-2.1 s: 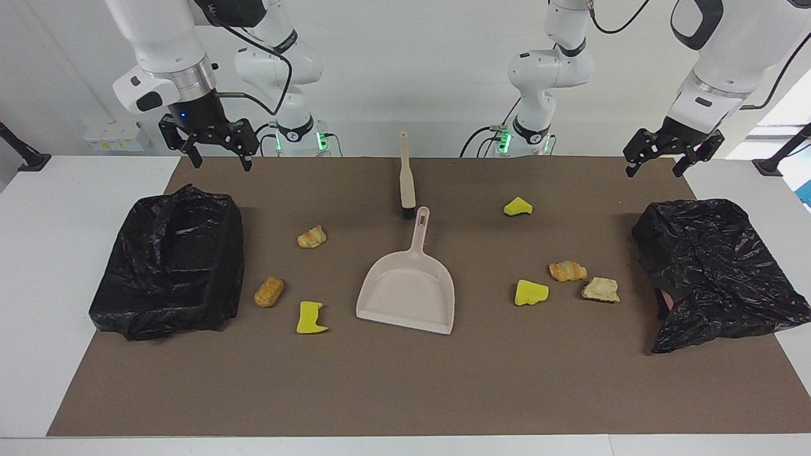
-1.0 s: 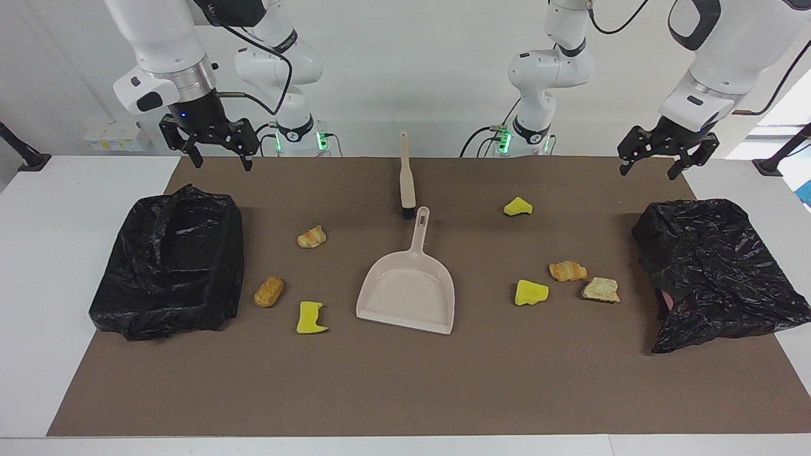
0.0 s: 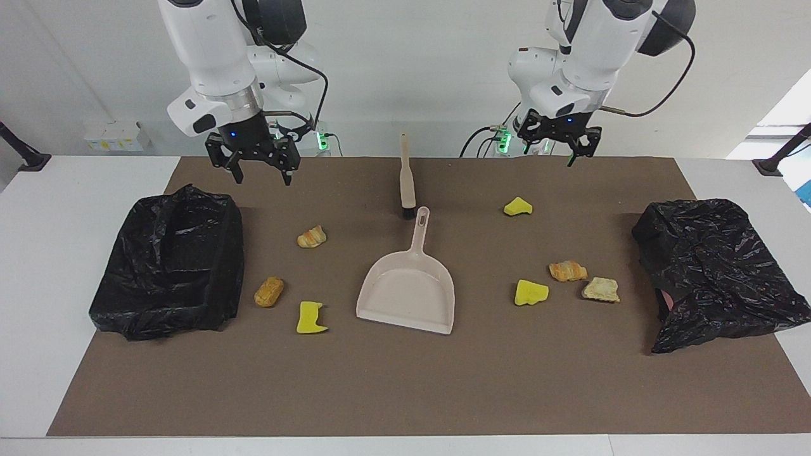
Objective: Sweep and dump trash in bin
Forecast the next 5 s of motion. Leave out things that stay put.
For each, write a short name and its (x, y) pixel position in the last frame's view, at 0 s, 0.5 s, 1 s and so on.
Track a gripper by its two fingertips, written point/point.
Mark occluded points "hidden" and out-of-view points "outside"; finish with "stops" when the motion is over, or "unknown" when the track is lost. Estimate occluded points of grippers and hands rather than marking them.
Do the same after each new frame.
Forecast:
pink dustpan: (407, 281) (407, 281) (407, 281) (407, 281) (408, 282) (410, 282) (423, 281) (412, 296) (414, 283) (407, 273) (413, 260)
beige hand brush: (407, 179) (407, 179) (407, 179) (407, 179) (407, 179) (407, 179) (407, 179) (407, 179) (408, 179) (422, 183) (485, 194)
robot's left gripper: (528, 152)/(568, 163) (478, 141)/(513, 153) (455, 150)/(486, 162) (431, 150)/(458, 162) (407, 145)/(434, 154) (396, 154)/(423, 162) (392, 156)/(414, 162) (394, 158)/(410, 162) (399, 155)/(409, 158) (419, 157)/(428, 157) (470, 165)/(479, 164)
robot's right gripper: (243, 181)/(288, 183) (324, 223)/(366, 224) (392, 236)/(430, 241) (413, 237)/(448, 242) (408, 239)/(439, 245) (416, 242)/(428, 244) (415, 241)/(426, 240) (372, 263)/(382, 255) (367, 271)/(371, 261) (364, 274)/(364, 264) (372, 262)/(371, 252)

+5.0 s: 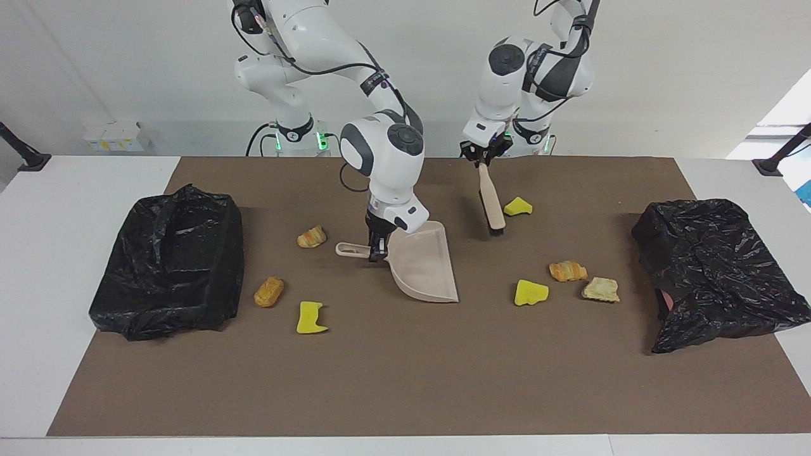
beige hand brush: (489, 195) (509, 185) (529, 175) (517, 179) (504, 187) (499, 202) (541, 216) (588, 233) (628, 256) (598, 272) (545, 265)
small yellow sponge piece: (517, 206) (517, 206) (517, 206) (514, 213) (510, 220) (491, 235) (488, 238) stops
larger yellow sponge piece: (531, 293) (531, 293) (531, 293) (531, 293) (531, 293) (531, 293) (531, 293) (531, 293) (531, 293) (525, 291) (493, 284)
orange croissant piece: (568, 271) (568, 271) (568, 271) (568, 271) (568, 271) (568, 271) (568, 271) (568, 271) (568, 271) (561, 269) (529, 259)
pale bread chunk: (601, 290) (601, 290) (601, 290) (601, 290) (601, 290) (601, 290) (601, 290) (601, 290) (598, 290) (577, 290) (522, 278)
robot's left gripper: (474, 166)/(482, 164) (514, 171)/(521, 168) (507, 159)/(512, 154) (488, 159)/(492, 153) (481, 171)/(486, 166) (477, 179)/(485, 177) (515, 191)/(524, 190) (579, 203)/(588, 202) (622, 232)/(632, 232) (589, 243)/(598, 243) (542, 236)/(552, 238)

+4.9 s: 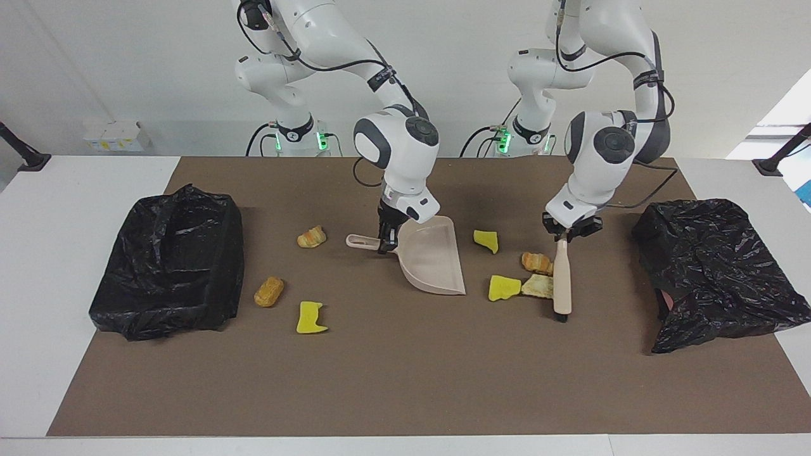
beige hand brush: (561, 270) (487, 247) (462, 229) (503, 216) (514, 194) (492, 192) (473, 204) (449, 219) (454, 219) (505, 241) (471, 233)
small yellow sponge piece: (485, 241) (473, 227) (467, 219) (466, 219) (466, 219) (466, 219) (459, 224) (438, 236) (435, 238) (438, 243) (438, 244)
larger yellow sponge piece: (504, 288) (451, 271) (419, 264) (424, 268) (427, 265) (425, 263) stops
orange croissant piece: (537, 263) (501, 242) (494, 241) (494, 241) (494, 241) (494, 241) (489, 250) (482, 262) (480, 265) (479, 265) (454, 255)
pale bread chunk: (539, 286) (463, 251) (426, 236) (428, 236) (426, 232) (423, 230) stops
robot's left gripper: (554, 239)/(564, 240) (496, 219)/(504, 223) (457, 202)/(465, 205) (509, 184)/(518, 185) (503, 166)/(510, 162) (473, 167)/(479, 163) (449, 187)/(456, 184) (436, 196)/(444, 196) (443, 191)/(452, 192) (500, 215)/(509, 214) (469, 206)/(478, 207)

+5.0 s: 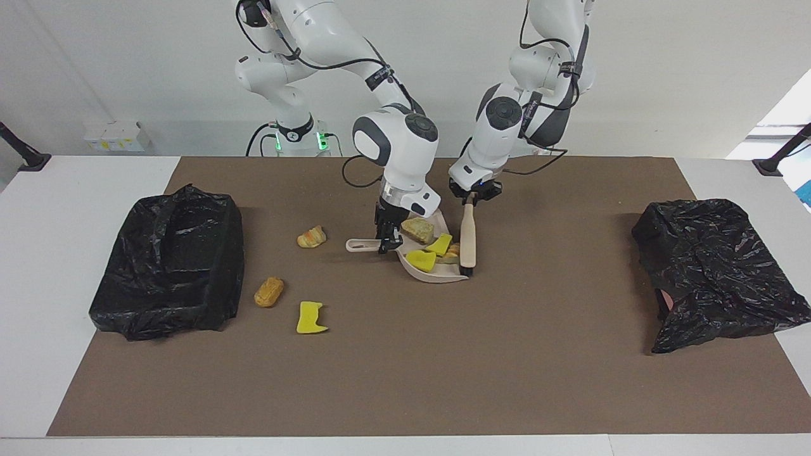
pink dustpan: (421, 247) (420, 247) (395, 248) (345, 248) (253, 239) (172, 224) (141, 225) (126, 224) (100, 207) (96, 199) (159, 214)
beige hand brush: (468, 232) (465, 231) (484, 235) (474, 226) (446, 203) (434, 193) stops
small yellow sponge piece: (438, 244) (431, 243) (409, 247) (363, 247) (276, 238) (194, 224) (167, 227) (167, 234) (180, 246) stops
larger yellow sponge piece: (421, 260) (417, 260) (392, 262) (340, 263) (250, 255) (166, 240) (135, 238) (132, 239) (155, 240) (146, 242) hidden
orange croissant piece: (452, 255) (442, 254) (422, 257) (378, 259) (291, 249) (210, 236) (179, 242) (173, 253) (194, 268) (191, 281) (189, 284)
pale bread chunk: (418, 229) (415, 230) (394, 232) (349, 230) (265, 220) (187, 206) (163, 206) (174, 211) (191, 218) (196, 221) (198, 222)
robot's left gripper: (465, 205)/(474, 205) (449, 202)/(457, 202) (486, 216)/(494, 215) (472, 201)/(481, 201) (434, 173)/(443, 173) (426, 167)/(436, 167) (436, 188)/(465, 184) (487, 209)/(518, 204) (558, 210)/(593, 211) (618, 204)/(656, 205) (636, 182)/(678, 181)
robot's right gripper: (382, 253)/(379, 244) (381, 254)/(378, 245) (369, 259)/(367, 250) (301, 255)/(302, 245) (200, 244)/(204, 234) (109, 223)/(114, 214) (78, 216)/(84, 206) (78, 206)/(84, 196) (51, 186)/(54, 174) (43, 165)/(47, 153) (99, 182)/(106, 171)

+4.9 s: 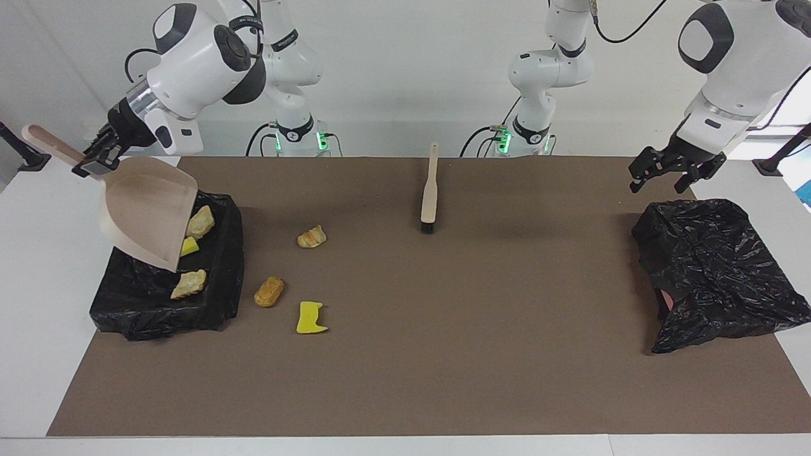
pink dustpan: (134, 205) (243, 245) (331, 281) (387, 303) (427, 313) (438, 304) stops
robot's left gripper: (636, 188)/(677, 188) (632, 179)/(673, 177) (628, 178)/(670, 177) (615, 174)/(656, 174) (613, 174)/(654, 174) (612, 174)/(653, 174) (606, 174)/(647, 175) (591, 180)/(633, 183) (558, 199)/(600, 204) (495, 224)/(534, 228) (442, 237)/(478, 239)
robot's right gripper: (82, 174)/(87, 163) (186, 211)/(196, 202) (301, 234)/(314, 231) (391, 260)/(403, 260) (423, 271)/(435, 271) (429, 259)/(441, 260) (432, 250)/(449, 250) (421, 211)/(452, 212) (420, 169)/(453, 173) (416, 155)/(445, 161) (419, 153)/(447, 159)

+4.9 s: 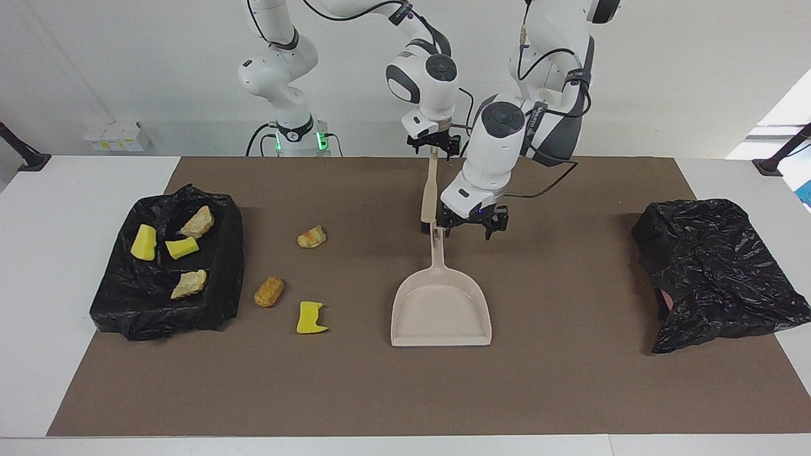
pink dustpan: (440, 299) (440, 299) (440, 299) (451, 304) (439, 294) (431, 270) (421, 248) (419, 240) (420, 245) (420, 250) (423, 255)
beige hand brush: (430, 193) (430, 193) (422, 186) (366, 184) (316, 193) (301, 209) (331, 216) (371, 209) (385, 212) (344, 242) (290, 261)
small golden pastry piece: (312, 237) (312, 237) (312, 237) (312, 237) (312, 237) (312, 237) (341, 238) (384, 232) (401, 234) (403, 238) (406, 244)
robot's left gripper: (450, 235)/(487, 237) (430, 243)/(464, 243) (429, 245)/(452, 245) (442, 249)/(454, 249) (464, 240)/(475, 245) (479, 237)/(485, 246) (466, 224)/(470, 234) (464, 219)/(468, 228) (465, 223)/(469, 231) (467, 225)/(471, 233) (471, 226)/(476, 234)
robot's right gripper: (419, 153)/(447, 159) (427, 159)/(442, 163) (430, 157)/(438, 159) (386, 151)/(394, 154) (331, 160)/(338, 165) (313, 173)/(321, 176) (341, 185)/(349, 188) (378, 174)/(386, 176) (393, 171)/(401, 171) (350, 207)/(360, 208) (286, 224)/(297, 226)

